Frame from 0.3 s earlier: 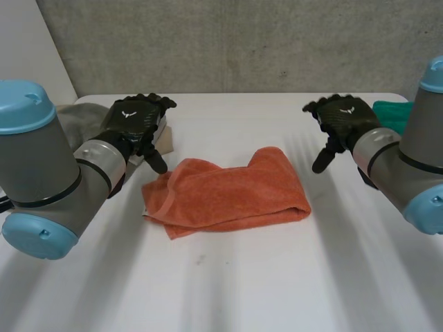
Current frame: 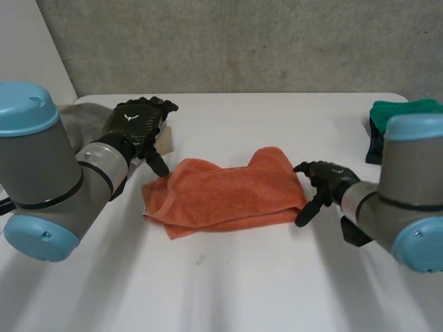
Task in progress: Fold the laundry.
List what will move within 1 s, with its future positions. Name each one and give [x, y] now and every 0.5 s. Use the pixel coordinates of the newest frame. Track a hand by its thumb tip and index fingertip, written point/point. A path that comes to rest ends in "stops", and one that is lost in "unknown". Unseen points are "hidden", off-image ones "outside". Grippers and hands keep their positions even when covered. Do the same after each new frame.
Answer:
orange towel: [228, 195] [235, 196] [261, 204]
right robot hand: [298, 223]/[294, 169] [303, 206]/[305, 185] [285, 182]/[277, 165]

